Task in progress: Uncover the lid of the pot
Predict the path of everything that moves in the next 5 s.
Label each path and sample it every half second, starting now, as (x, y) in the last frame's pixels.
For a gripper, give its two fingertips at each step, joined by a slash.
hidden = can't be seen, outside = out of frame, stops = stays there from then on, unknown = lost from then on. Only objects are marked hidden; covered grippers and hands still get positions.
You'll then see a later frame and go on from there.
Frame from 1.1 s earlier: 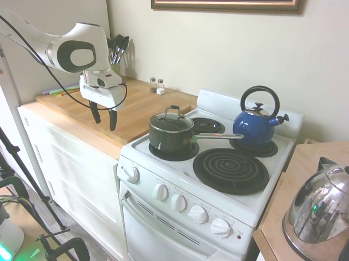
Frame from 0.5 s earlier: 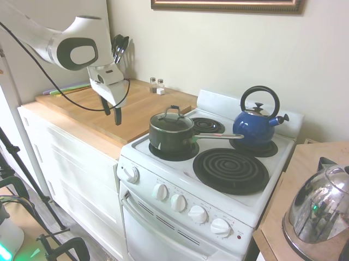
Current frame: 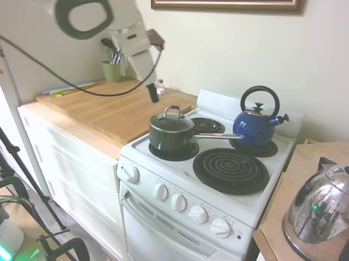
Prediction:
glass pot lid: (172, 121) (172, 121) (172, 121) (172, 121) (173, 120) (162, 103) (145, 98) (133, 103) (135, 111) (138, 113) (139, 114)
robot gripper: (152, 98)/(156, 102) (159, 104)/(163, 108) (165, 110)/(170, 114) (171, 113)/(173, 116) (174, 114)/(176, 115) (162, 96)/(163, 98) (144, 92)/(146, 93) (133, 98)/(134, 99) (135, 105)/(136, 106) (138, 107)/(140, 108) (137, 107)/(141, 108)

